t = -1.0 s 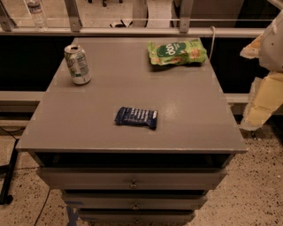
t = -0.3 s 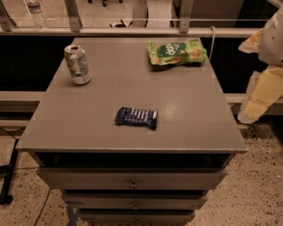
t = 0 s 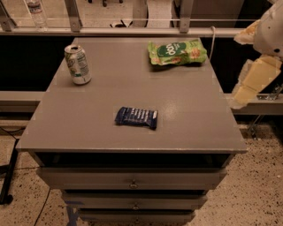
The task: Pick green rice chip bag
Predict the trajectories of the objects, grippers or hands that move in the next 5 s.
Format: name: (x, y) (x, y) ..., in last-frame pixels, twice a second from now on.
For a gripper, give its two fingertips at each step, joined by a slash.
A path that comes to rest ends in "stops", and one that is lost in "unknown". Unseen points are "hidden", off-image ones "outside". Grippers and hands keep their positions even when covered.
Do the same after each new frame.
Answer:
robot gripper with yellow fingers: (233, 105)/(235, 39) (217, 83)/(227, 23) (207, 69)/(226, 12) (203, 62)/(220, 13) (199, 54)/(214, 14) (192, 50)/(207, 18) (182, 53)/(195, 26) (176, 61)/(189, 34) (172, 64)/(185, 39) (176, 59)/(183, 43) (179, 53)/(181, 47)

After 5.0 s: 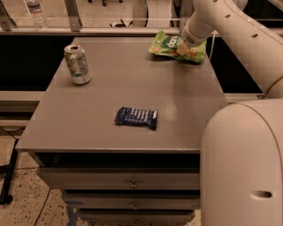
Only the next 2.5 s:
green rice chip bag: (178, 48) (179, 46) (181, 43) (183, 36) (183, 26) (182, 22)
robot gripper with yellow fingers: (179, 53)/(181, 47) (180, 49)/(182, 46) (181, 41)/(183, 38) (182, 30)/(184, 28) (183, 19)/(184, 17) (182, 14)/(184, 12)

